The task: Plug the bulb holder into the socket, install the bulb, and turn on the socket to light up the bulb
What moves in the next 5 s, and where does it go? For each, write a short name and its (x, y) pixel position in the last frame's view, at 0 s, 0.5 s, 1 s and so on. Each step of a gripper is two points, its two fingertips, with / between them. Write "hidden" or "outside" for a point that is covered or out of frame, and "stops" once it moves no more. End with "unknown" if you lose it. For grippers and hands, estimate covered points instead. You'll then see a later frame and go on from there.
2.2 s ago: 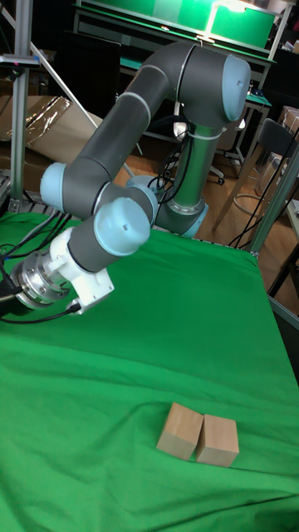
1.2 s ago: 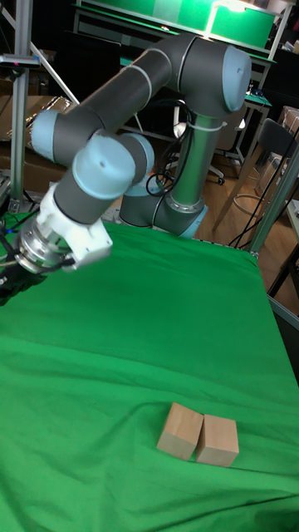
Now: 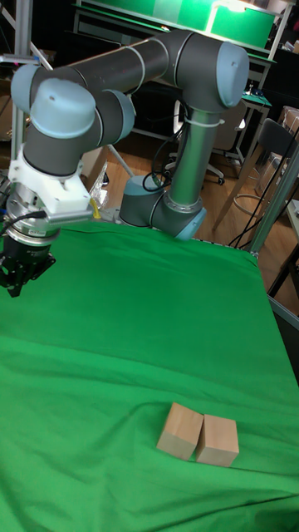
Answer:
black two-finger gripper: (13, 295)/(17, 295) (20, 293)/(23, 293) (27, 291)/(31, 291) (37, 292)/(41, 292) (40, 293)/(44, 293) (41, 295)/(45, 295) (38, 294)/(42, 294) (35, 294)/(39, 294) (32, 294)/(36, 294) (16, 290)/(20, 290) outside

